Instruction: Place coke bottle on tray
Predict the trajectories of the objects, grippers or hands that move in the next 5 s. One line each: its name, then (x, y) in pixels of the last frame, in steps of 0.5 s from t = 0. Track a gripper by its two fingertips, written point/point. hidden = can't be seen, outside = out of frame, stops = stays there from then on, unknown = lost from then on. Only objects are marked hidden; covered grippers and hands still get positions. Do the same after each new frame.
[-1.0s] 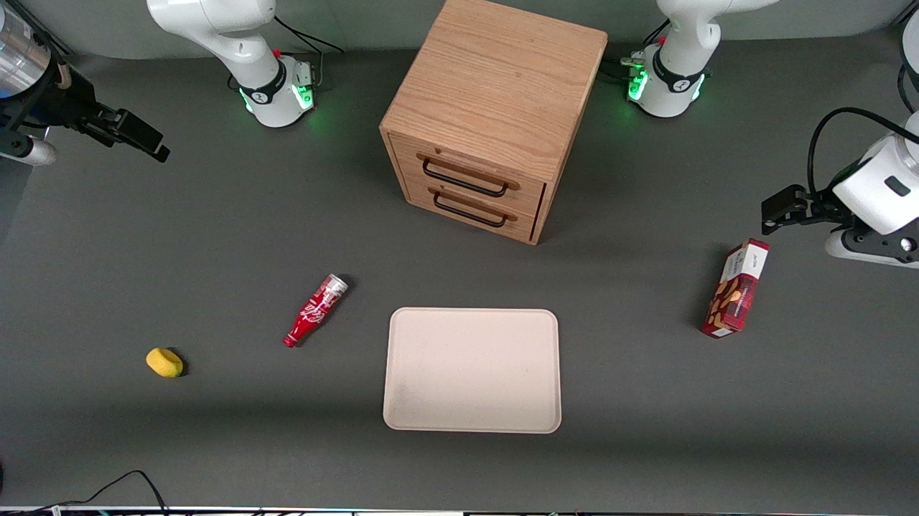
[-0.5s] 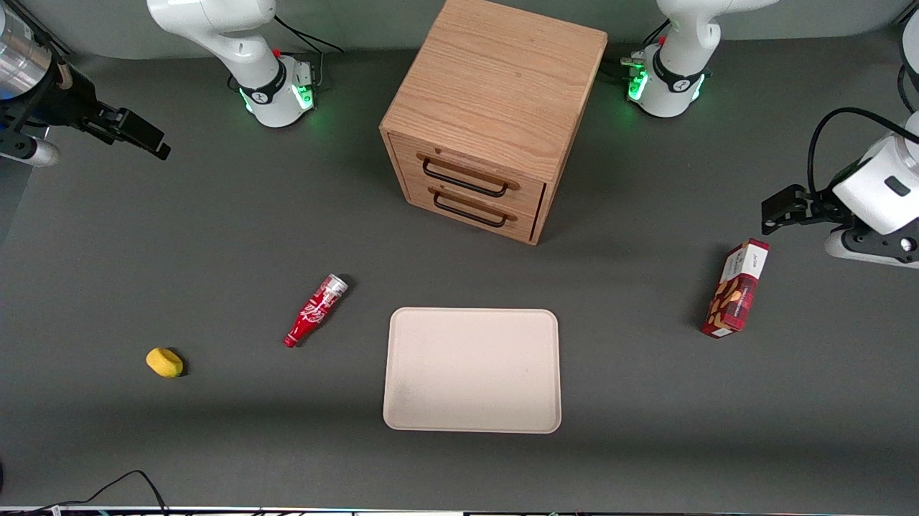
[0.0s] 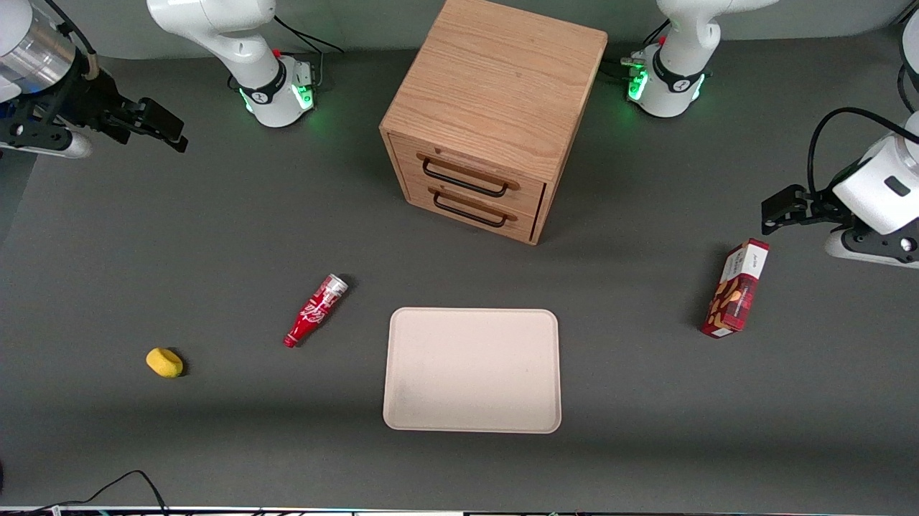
red coke bottle: (317, 308) (317, 308) (317, 308) (317, 308) (317, 308) (318, 308) (313, 308) (282, 301) (267, 291) (335, 308) (397, 353)
gripper: (131, 140)/(183, 148) (118, 143)/(171, 148) (205, 212)/(248, 230) (279, 284)/(312, 308) (299, 298)/(328, 321) (307, 300)/(335, 321) (312, 304)/(329, 317) (281, 302)/(301, 312) (239, 283)/(266, 290) (335, 309)/(362, 311) (389, 351)/(411, 352)

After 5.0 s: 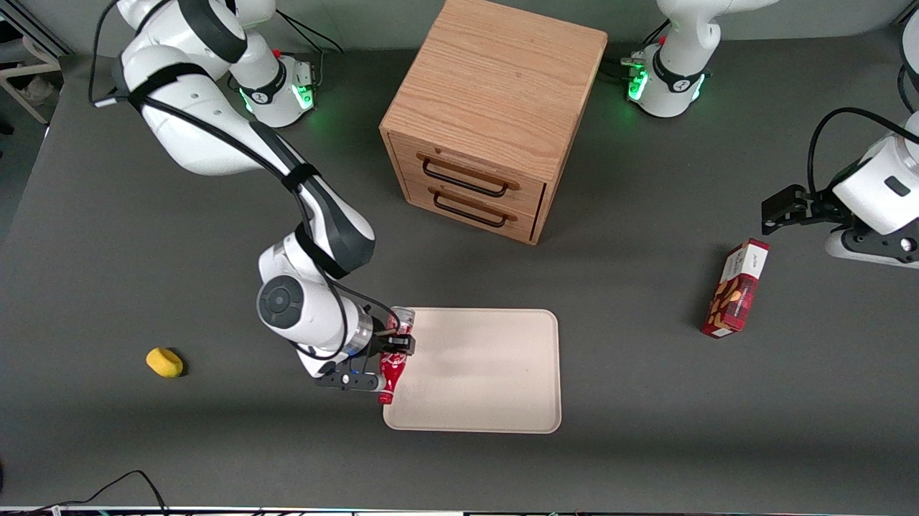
red coke bottle: (396, 353) (401, 358) (401, 360) (403, 362) (406, 363) (409, 363) (419, 363) (433, 363) (446, 364) (462, 365) (474, 367)
gripper: (388, 350)/(410, 351) (395, 355)/(416, 355) (394, 358)/(415, 359) (380, 362)/(418, 363) (380, 362)/(418, 363) (380, 363)/(418, 364) (348, 356)/(391, 358) (248, 271)/(302, 281) (103, 174)/(159, 186) (117, 150)/(165, 161) (116, 147)/(165, 157)

